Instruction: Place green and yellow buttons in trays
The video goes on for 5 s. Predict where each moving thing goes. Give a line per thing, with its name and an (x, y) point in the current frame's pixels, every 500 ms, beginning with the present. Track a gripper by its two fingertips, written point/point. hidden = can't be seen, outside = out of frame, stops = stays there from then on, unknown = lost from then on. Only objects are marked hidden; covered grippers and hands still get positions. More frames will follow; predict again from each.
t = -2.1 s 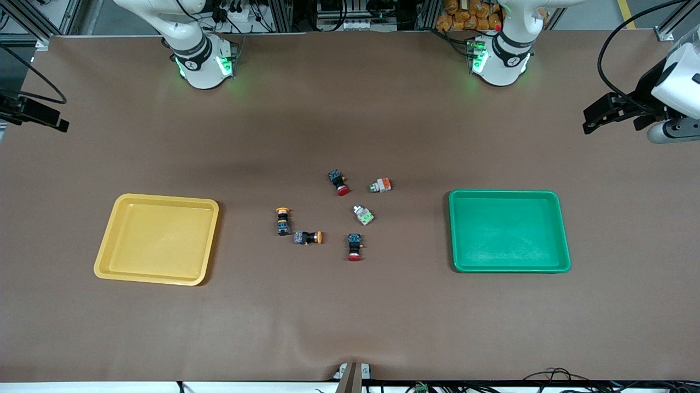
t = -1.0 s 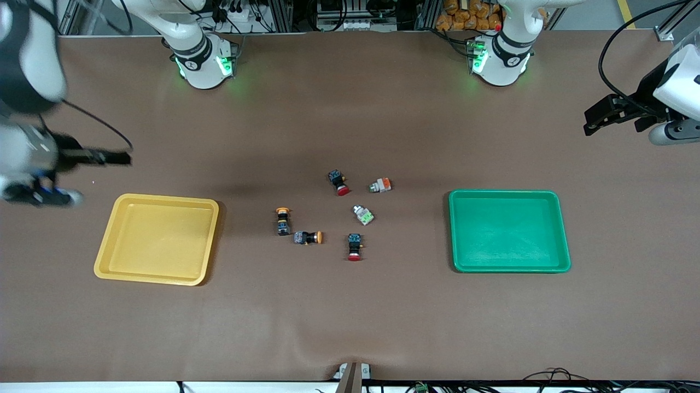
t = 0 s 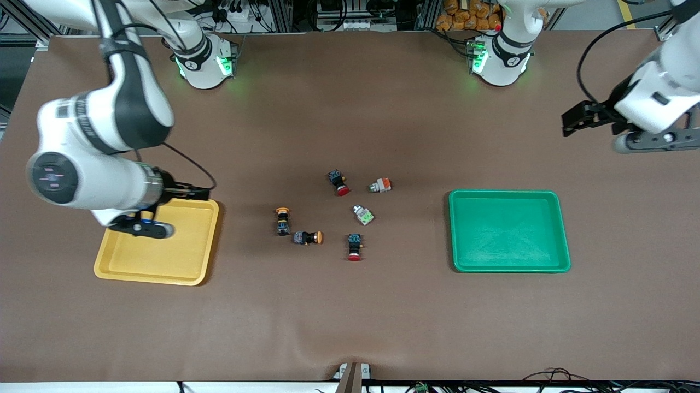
yellow-capped black button: (283, 222) (283, 222) (283, 222) (283, 222) (283, 222) (283, 222) (283, 222) (249, 227) (175, 235) (144, 242) (138, 243)
robot's left gripper: (567, 135)/(612, 132) (537, 142)/(579, 142) (490, 155)/(528, 154) (446, 161)/(479, 160) (395, 169)/(424, 167) (371, 184)/(399, 181) (369, 190)/(396, 186) (366, 186)/(392, 181) (369, 189)/(393, 185) (375, 196)/(394, 193) (419, 208)/(439, 206)
robot's right gripper: (169, 187)/(204, 193) (217, 194)/(249, 202) (258, 200)/(288, 207) (258, 214)/(288, 214) (260, 222)/(289, 221) (269, 223)/(297, 223) (277, 225)/(292, 225) (249, 231)/(259, 233) (157, 235)/(167, 237) (131, 236)/(153, 236) (164, 245)/(192, 248)

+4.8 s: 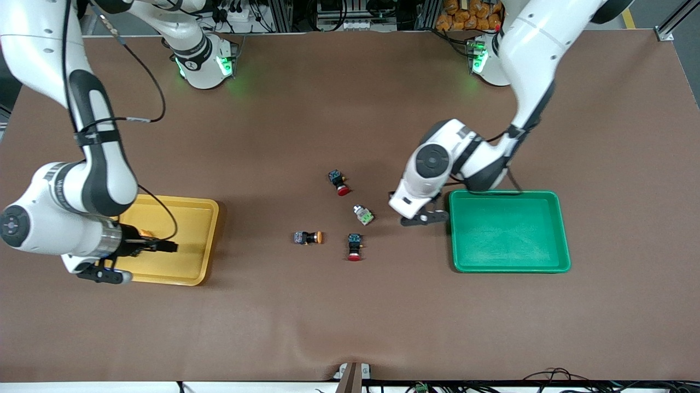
yellow-capped black button: (308, 237) (308, 237) (308, 237) (308, 237) (308, 237) (307, 237) (301, 239) (224, 241) (146, 247) (151, 247) (157, 248)
robot's left gripper: (401, 205)/(421, 202) (451, 215)/(472, 214) (504, 222)/(525, 222) (525, 225)/(545, 227) (519, 225)/(549, 229) (503, 226)/(534, 229) (452, 215)/(482, 211) (387, 210)/(413, 197) (359, 216)/(381, 199) (351, 221)/(372, 203) (355, 218)/(367, 208)
robot's right gripper: (148, 244)/(176, 248) (207, 240)/(236, 242) (262, 241)/(292, 243) (286, 243)/(314, 243) (292, 237)/(320, 236) (294, 236)/(321, 236) (292, 240)/(314, 241) (214, 243)/(240, 245) (136, 247)/(160, 247) (127, 249)/(158, 246) (130, 240)/(163, 233)

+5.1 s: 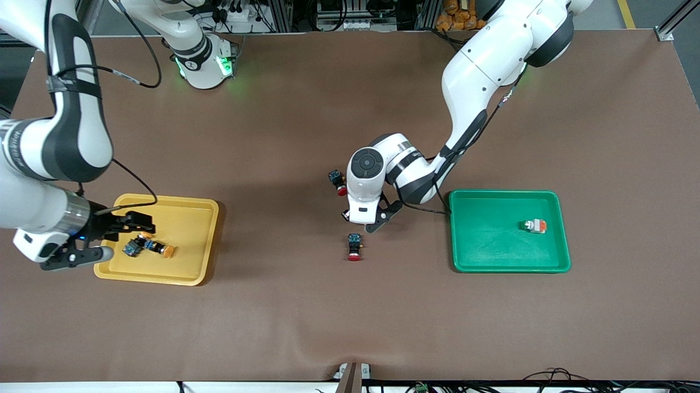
robot's left gripper: (357, 217)/(366, 210) (364, 226)/(373, 219) (391, 231)/(402, 224) (430, 237)/(441, 231) (465, 238)/(477, 233) (480, 234)/(492, 231) (479, 239)/(508, 231) (504, 245)/(536, 235) (517, 234)/(553, 223) (530, 210)/(570, 197) (549, 180)/(594, 172)
robot's right gripper: (118, 237)/(152, 230) (83, 236)/(117, 233) (55, 206)/(93, 202) (58, 161)/(97, 158) (38, 130)/(81, 127) (35, 131)/(79, 129) (32, 140)/(76, 138) stops

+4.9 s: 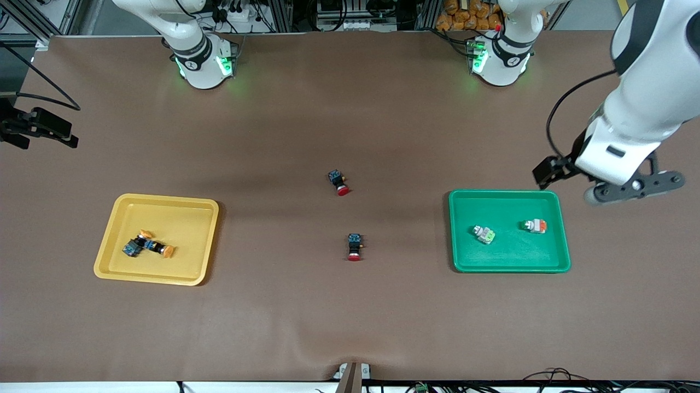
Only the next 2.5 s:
robot's left gripper: (543, 186)/(588, 177) (576, 156)/(621, 149) (578, 135)/(623, 130) (584, 122)/(630, 117) stops

